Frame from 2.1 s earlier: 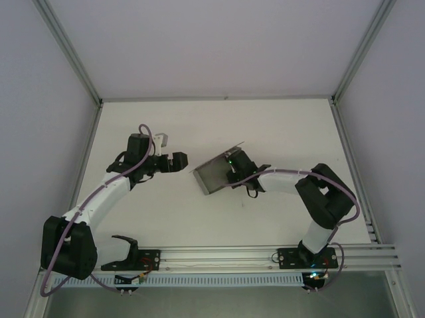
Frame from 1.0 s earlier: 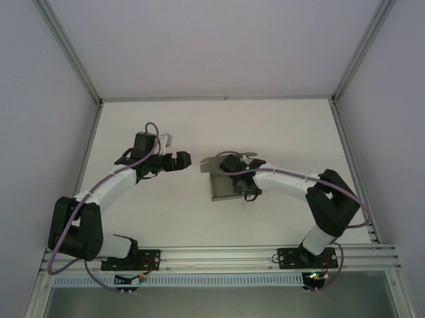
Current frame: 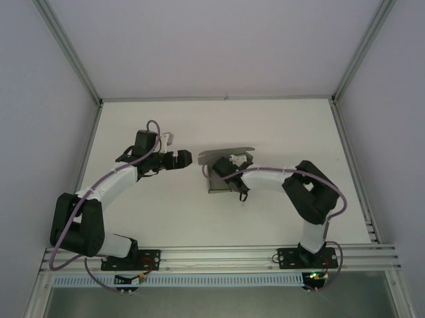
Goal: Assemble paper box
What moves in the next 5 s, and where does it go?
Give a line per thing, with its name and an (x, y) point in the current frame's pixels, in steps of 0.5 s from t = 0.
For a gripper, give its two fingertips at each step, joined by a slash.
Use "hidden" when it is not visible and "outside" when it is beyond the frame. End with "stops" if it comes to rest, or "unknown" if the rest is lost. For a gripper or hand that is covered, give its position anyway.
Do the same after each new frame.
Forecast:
grey paper box: (226, 170) (231, 169) (234, 168) (234, 168) (233, 165) (236, 160) (240, 156) (237, 162) (233, 168) stops
robot's right gripper: (243, 178)/(244, 178) (248, 177)/(249, 177) (242, 175)/(252, 174) (246, 173)/(260, 173) (245, 172)/(248, 172) (247, 167)/(248, 167) (254, 168)/(255, 168) (255, 171)/(256, 171) (244, 176)/(253, 176) (246, 170)/(259, 171) (246, 167)/(251, 168)

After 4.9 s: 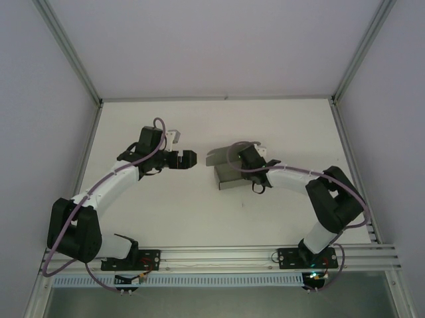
grey paper box: (234, 166) (234, 165) (236, 174) (236, 170) (236, 167) (236, 167) (237, 165) (237, 160) (238, 155) (235, 160) (232, 168)
robot's left gripper: (177, 154)/(196, 157) (182, 152)/(200, 156) (214, 147)/(224, 164) (221, 158)/(221, 159) (220, 150)/(220, 150) (217, 155)/(217, 155) (216, 152)/(217, 152) (216, 150)/(216, 151) (219, 145)/(219, 146) (219, 147)/(220, 147) (216, 153)/(217, 154)
robot's right gripper: (246, 168)/(254, 169) (246, 169)/(252, 170) (245, 174)/(255, 174) (246, 176)/(257, 175) (252, 171)/(262, 169) (254, 166)/(263, 163) (255, 173)/(261, 171) (254, 165)/(255, 165) (258, 161)/(259, 160) (257, 164)/(266, 163) (251, 164)/(268, 160)

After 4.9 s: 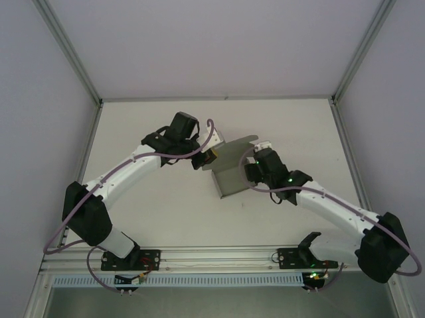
grey paper box: (233, 166) (229, 175) (228, 182) (227, 188) (228, 185) (231, 175) (233, 163) (234, 153) (230, 153) (229, 160) (227, 162)
robot's left gripper: (217, 152)/(217, 153) (216, 158)/(216, 159) (218, 163)/(218, 169) (206, 153)/(209, 171) (202, 160)/(205, 172) (207, 168)/(207, 168) (214, 150)/(214, 151) (218, 142)/(218, 142) (218, 147)/(218, 147) (207, 150)/(224, 155) (191, 138)/(213, 139)
robot's right gripper: (251, 164)/(268, 160) (248, 170)/(272, 164) (252, 172)/(276, 165) (244, 167)/(263, 154) (249, 172)/(255, 167) (252, 173)/(253, 172) (251, 149)/(253, 149) (248, 141)/(249, 141) (247, 148)/(248, 148) (245, 153)/(246, 154) (245, 162)/(247, 162)

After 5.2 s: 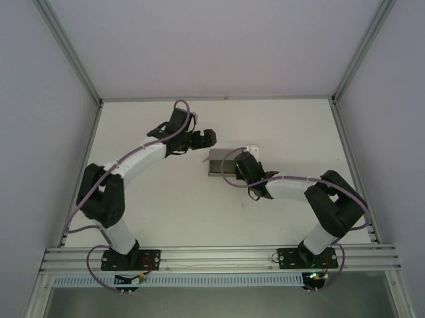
grey paper box: (227, 163) (226, 163) (226, 163) (226, 162) (227, 161) (236, 154) (244, 148) (247, 148) (245, 152) (245, 153) (239, 156)
robot's left gripper: (194, 139)/(214, 138) (206, 152)/(218, 150) (210, 155)/(215, 154) (209, 155)/(211, 154) (210, 155)/(211, 154) (207, 155)/(212, 152) (207, 124)/(225, 140) (222, 141)/(233, 167) (227, 143)/(232, 162) (229, 148)/(232, 158) (226, 149)/(227, 159)
robot's right gripper: (243, 162)/(245, 162) (241, 167)/(250, 167) (235, 173)/(258, 172) (239, 153)/(258, 158) (231, 154)/(243, 162) (230, 154)/(236, 158) (243, 142)/(249, 148) (258, 140)/(260, 151) (254, 145)/(257, 156) (254, 145)/(256, 157) (261, 138)/(272, 158)

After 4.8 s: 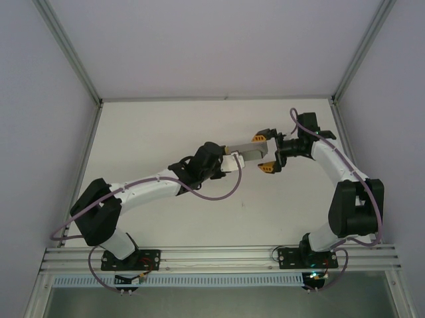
grey paper box: (244, 153) (232, 160) (227, 173) (227, 175) (227, 175) (228, 174) (226, 174) (224, 174) stops
robot's left gripper: (228, 149)/(231, 158) (217, 156)/(218, 166) (213, 172)/(214, 181) (214, 172)/(216, 180) (215, 172)/(216, 180) (215, 171)/(217, 180) (214, 170)/(216, 179) (209, 158)/(217, 180) (200, 163)/(202, 165) (203, 163)/(203, 163) (205, 164)/(205, 164)
robot's right gripper: (253, 141)/(259, 163) (275, 134)/(293, 144) (254, 149)/(271, 148) (246, 160)/(252, 156) (246, 161)/(249, 159) (246, 161)/(246, 161) (245, 161)/(245, 161) (242, 162)/(243, 162) stops

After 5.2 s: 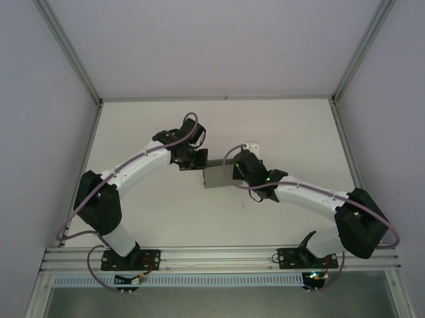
grey paper box: (222, 174) (224, 177) (226, 177) (228, 178) (229, 181) (230, 185) stops
robot's left gripper: (205, 163)/(205, 163) (207, 173)/(207, 173) (209, 173)/(209, 173) (210, 172)/(210, 172) (210, 174)/(210, 175) (200, 176)/(214, 184) (201, 180)/(221, 191) (197, 180)/(214, 184) (211, 180)/(212, 180) (206, 178)/(216, 180) (189, 151)/(212, 155)
robot's right gripper: (241, 161)/(241, 161) (244, 166)/(244, 166) (240, 172)/(253, 172) (245, 159)/(259, 162) (245, 168)/(256, 171) (243, 164)/(253, 166) (239, 162)/(248, 162) (240, 163)/(249, 163) (242, 162)/(246, 162) (239, 162)/(249, 161) (229, 166)/(250, 153)

